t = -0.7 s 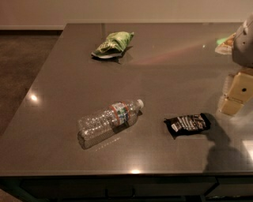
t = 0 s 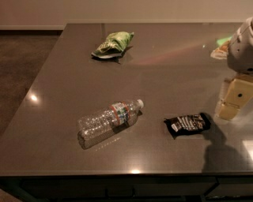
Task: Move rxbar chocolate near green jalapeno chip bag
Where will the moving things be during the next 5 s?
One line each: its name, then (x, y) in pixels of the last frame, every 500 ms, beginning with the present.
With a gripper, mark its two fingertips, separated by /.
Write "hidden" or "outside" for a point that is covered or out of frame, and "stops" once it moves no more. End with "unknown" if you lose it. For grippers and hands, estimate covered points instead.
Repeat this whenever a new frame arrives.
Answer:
black rxbar chocolate bar: (188, 125) (188, 125) (188, 125) (188, 125) (188, 125) (188, 125) (187, 124) (185, 120) (182, 111) (174, 99) (170, 89)
robot gripper: (211, 56)/(219, 120) (201, 66)/(212, 128) (191, 77)/(204, 136) (184, 87)/(198, 141) (182, 96)/(194, 143) (181, 107)/(191, 140) (181, 112)/(188, 133) (180, 109)/(186, 127) (178, 100)/(182, 116) (172, 90)/(176, 96) (169, 81)/(173, 86)

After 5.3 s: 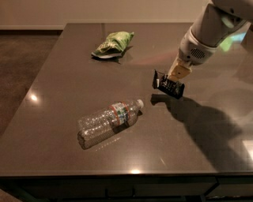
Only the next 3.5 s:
black rxbar chocolate bar: (168, 84) (168, 73) (165, 62) (156, 56) (147, 52) (140, 53) (137, 54) (139, 58)
robot gripper: (168, 76)/(172, 81) (167, 65)/(170, 69) (165, 55)/(167, 58) (156, 48)/(159, 52) (146, 45)/(149, 49) (139, 46)/(141, 49) (136, 47)/(139, 50) (136, 44)/(133, 58)

